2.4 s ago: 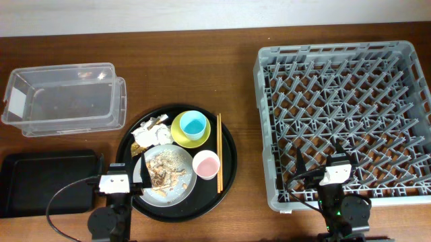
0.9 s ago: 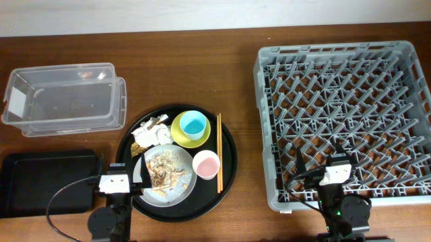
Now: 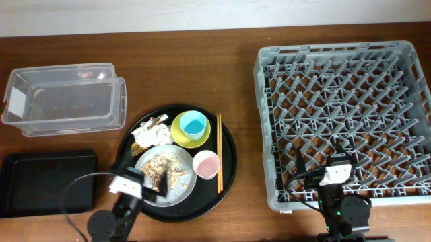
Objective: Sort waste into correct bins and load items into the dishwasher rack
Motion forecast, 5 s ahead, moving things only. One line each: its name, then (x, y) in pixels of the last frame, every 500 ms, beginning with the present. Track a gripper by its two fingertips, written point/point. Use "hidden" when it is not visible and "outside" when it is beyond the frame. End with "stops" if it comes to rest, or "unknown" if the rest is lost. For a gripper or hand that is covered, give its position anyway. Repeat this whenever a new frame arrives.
crumpled white napkin: (152, 136) (152, 136) (152, 136) hidden (152, 136) (152, 136) (152, 136) (152, 137) (148, 133) (132, 123) (107, 117)
robot's left gripper: (133, 149)/(168, 160) (171, 169)/(195, 212) (154, 121)/(184, 154) (142, 109)/(176, 120) (137, 119)/(170, 122) (142, 131)/(162, 130) (148, 135)/(160, 135) (154, 141)/(154, 141) (149, 138)/(149, 138) (117, 88)/(117, 88) (53, 87)/(69, 77)

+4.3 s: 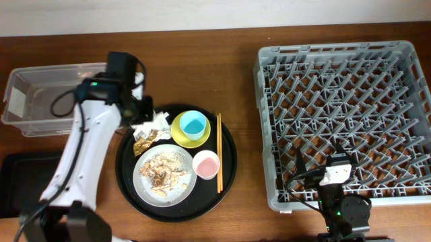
crumpled white napkin: (141, 125) (117, 119) (92, 113) hidden (88, 112) stops
gold foil wrapper: (149, 136) (149, 136) (149, 136) (149, 136) (149, 136) (149, 136) (149, 137) (152, 128) (117, 106) (97, 99) hidden
robot's left gripper: (140, 115)/(140, 115) (69, 72)/(69, 72) (72, 95)/(99, 76) (144, 106)/(159, 104) (144, 114)/(157, 114) (154, 119)/(165, 120) (159, 124)/(161, 124) (163, 108)/(163, 108) (93, 64)/(93, 64) (61, 78)/(75, 58) (138, 107)/(161, 102)

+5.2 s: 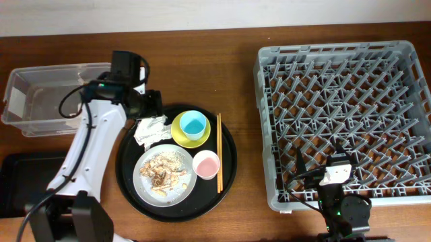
crumpled white napkin: (152, 131) (152, 131) (153, 132) (152, 126) (145, 89) (114, 101) (96, 108) hidden (96, 108) stops
robot's left gripper: (131, 111)/(157, 107) (137, 122)/(159, 120) (141, 122)/(157, 120) (149, 128)/(149, 128) (121, 77)/(121, 77) (54, 70)/(57, 67) (51, 91)/(82, 67) (121, 117)/(149, 102) (67, 143)/(95, 113) stops
robot's right gripper: (299, 148)/(335, 143) (299, 148)/(335, 143) (299, 148)/(335, 143) (299, 148)/(335, 143) (299, 148)/(335, 143) (299, 148)/(335, 143) (299, 148)/(335, 143) (299, 148)/(335, 143) (299, 148)/(335, 143) (278, 159)/(306, 144) (297, 171)/(293, 151)

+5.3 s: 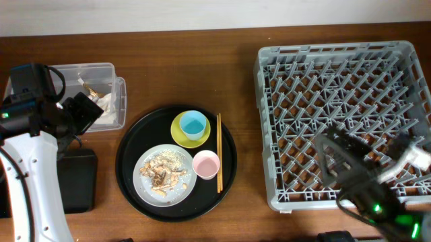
pink cup: (206, 165) (206, 165) (206, 165) (206, 165) (206, 165) (205, 161) (250, 114) (295, 79) (316, 72) (322, 81) (330, 88)
robot's right gripper: (315, 135)/(326, 129) (229, 131)/(268, 119) (187, 157)/(208, 146) (183, 171)/(201, 163) (188, 173)/(201, 167) (196, 169)/(197, 169) (221, 109)/(221, 109) (323, 64)/(323, 64) (319, 67)/(319, 68) (328, 75)/(329, 77) (356, 89)/(357, 92)

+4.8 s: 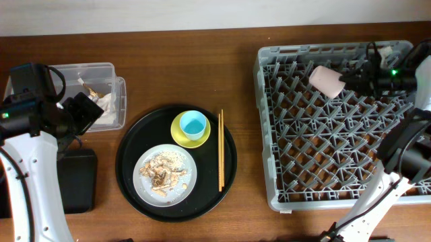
pink cup: (327, 81) (334, 97) stops
blue cup: (193, 125) (193, 125) (193, 125) hidden hidden hidden hidden (193, 125) hidden (193, 124) (235, 86)
robot's right gripper: (341, 80)/(342, 83) (377, 81)/(380, 84) (219, 91)/(245, 82) (173, 138)/(187, 129) (179, 137)/(189, 131) (191, 117)/(191, 116) (186, 104)/(203, 96) (173, 141)/(190, 129) (180, 141)/(191, 134) (183, 133)/(183, 133) (218, 85)/(218, 85)

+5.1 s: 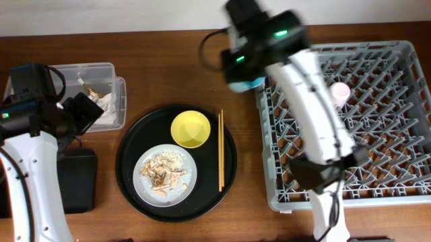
blue cup: (246, 77) (308, 97) (325, 108) (326, 114) (329, 115) (337, 118) (335, 117) (331, 115) (327, 114) (332, 123) (337, 133)
robot's right gripper: (235, 72)/(235, 72) (317, 80)/(317, 80) (341, 104)/(341, 105) (331, 107)/(331, 107) (333, 108)/(333, 108) (347, 111)/(347, 111) (340, 113)/(340, 113) (327, 107)/(327, 107) (334, 107)/(334, 108) (346, 110)/(348, 114) (371, 131)/(375, 135)

